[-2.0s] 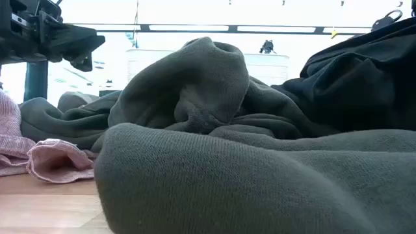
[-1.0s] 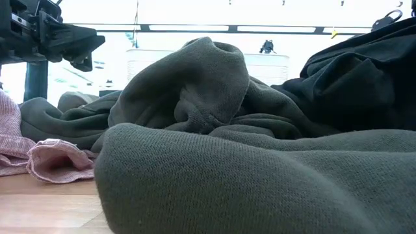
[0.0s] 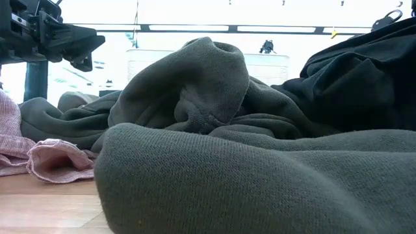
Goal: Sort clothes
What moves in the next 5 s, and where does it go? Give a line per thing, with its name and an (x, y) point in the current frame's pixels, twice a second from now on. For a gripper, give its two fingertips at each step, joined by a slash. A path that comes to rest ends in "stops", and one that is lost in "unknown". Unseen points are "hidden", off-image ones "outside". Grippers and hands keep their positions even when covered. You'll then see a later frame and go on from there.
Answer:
robot's right gripper: (333, 71)/(339, 73) (333, 71)/(339, 73) (333, 71)/(339, 73) (333, 71)/(339, 73) (333, 71)/(339, 73) (333, 71)/(339, 73) (333, 71)/(339, 73) (333, 71)/(339, 73) (333, 71)/(339, 73) (333, 70)/(339, 73) (324, 65)/(327, 68)

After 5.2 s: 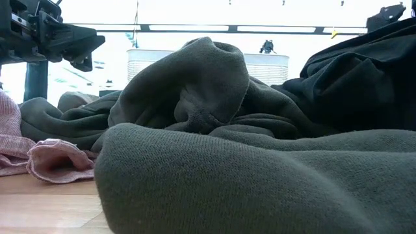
robot's right gripper: (322, 58)/(323, 63) (326, 48)/(323, 55) (330, 45)/(326, 51) (322, 29)/(323, 33) (314, 57)/(315, 58) (315, 85)/(316, 87) (312, 104)/(305, 107) (299, 124)/(292, 127) (304, 146)/(298, 148) (313, 141)/(312, 142) (331, 90)/(331, 90)

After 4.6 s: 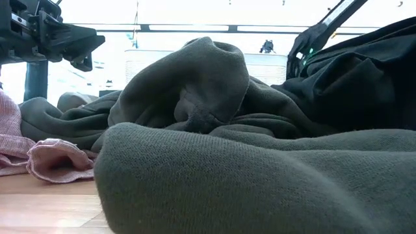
small black garment: hidden hidden (297, 27) (273, 30) (233, 35) (202, 39) hidden hidden hidden hidden hidden
robot's right gripper: (316, 131)/(316, 131) (333, 77)/(334, 78) (318, 15)/(318, 15) outside (225, 8)/(225, 9) (208, 50)/(209, 51) (207, 95)/(209, 95) (210, 122)/(212, 122) (212, 105)/(219, 108) (221, 45)/(229, 52) outside/(252, 4)

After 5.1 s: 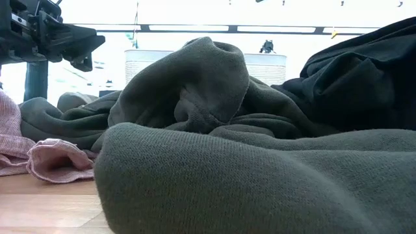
dark blue garment: hidden hidden hidden hidden hidden hidden hidden (356, 31) (345, 23) (290, 17) (234, 23)
robot's right gripper: outside/(258, 1) outside (357, 11)/(355, 22) (409, 42)/(409, 50) outside outside (415, 116)/(415, 116) (375, 24)/(375, 24) outside outside outside

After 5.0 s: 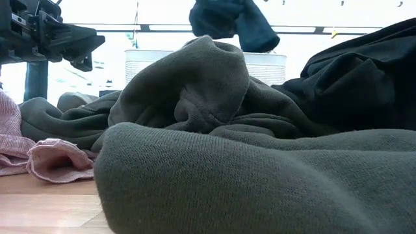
dark blue garment: (234, 23) (209, 53) hidden hidden hidden hidden hidden hidden hidden hidden hidden
robot's right gripper: outside (212, 42)/(213, 43) (208, 90)/(208, 90) (212, 127)/(213, 127) (212, 123)/(217, 124) (213, 74)/(219, 79) (227, 19)/(232, 27) outside outside outside outside

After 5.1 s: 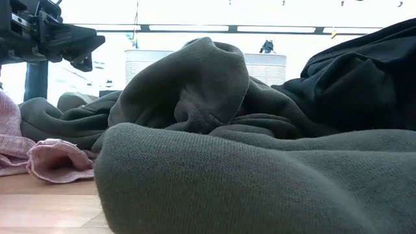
large black garment: (361, 86) (361, 86) (361, 86) (361, 86) (361, 86) (361, 86) (361, 86) (361, 98) (365, 90) (367, 80) (364, 66)
robot's left gripper: (104, 39)/(95, 33) (104, 39)/(95, 33) (104, 39)/(95, 33) (103, 38)/(95, 27) (101, 36)/(93, 26) (106, 1)/outside outside outside outside outside (74, 17)/(65, 4)
robot's right gripper: outside/(361, 1) outside/(369, 11) outside outside outside (349, 21)/(353, 34) (351, 68)/(349, 75) (369, 119)/(349, 123) (381, 154)/(374, 154) (393, 65)/(392, 67) outside

